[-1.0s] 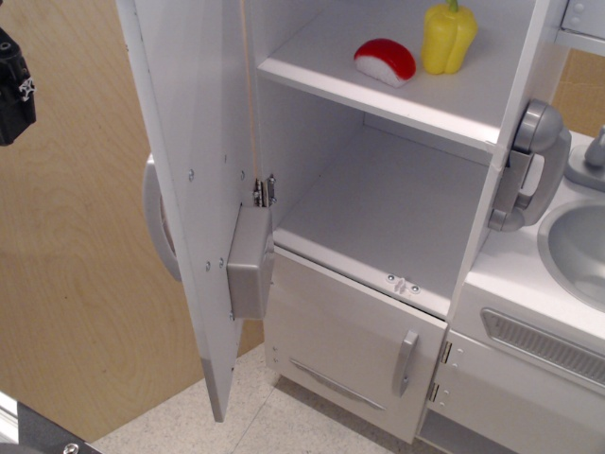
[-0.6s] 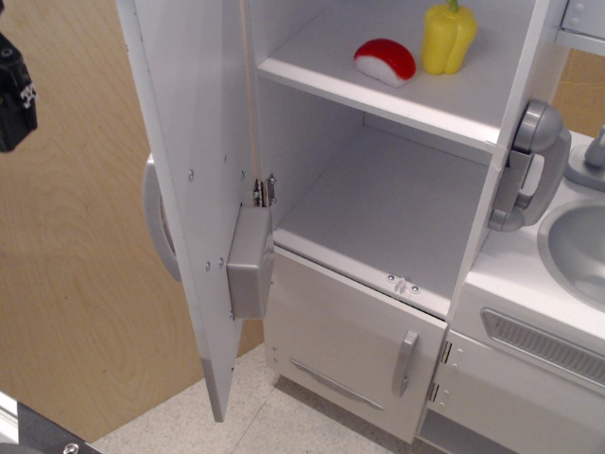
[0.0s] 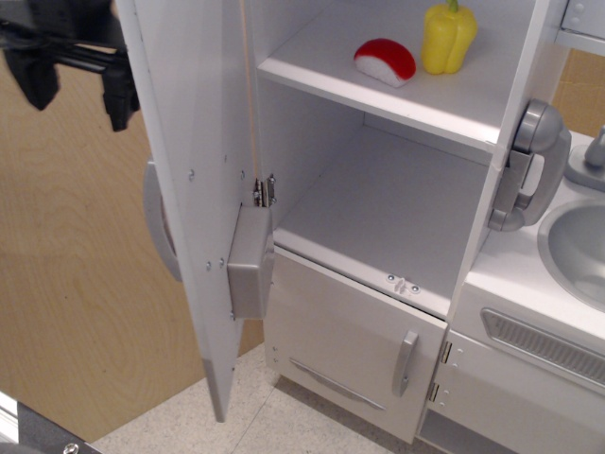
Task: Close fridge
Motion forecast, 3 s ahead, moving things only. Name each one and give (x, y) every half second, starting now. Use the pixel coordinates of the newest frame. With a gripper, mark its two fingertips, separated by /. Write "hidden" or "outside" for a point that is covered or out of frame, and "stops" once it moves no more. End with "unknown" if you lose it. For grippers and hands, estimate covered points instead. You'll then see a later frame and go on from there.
white fridge door: (200, 166) (247, 173) (296, 168) (344, 155) (377, 143) (381, 140) (383, 138)
black robot gripper: (41, 109)/(119, 131) (98, 106)/(171, 128) (170, 85)/(238, 103) (213, 77)/(278, 94) (245, 60)/(309, 75) (245, 51)/(309, 65) (246, 67)/(311, 82)

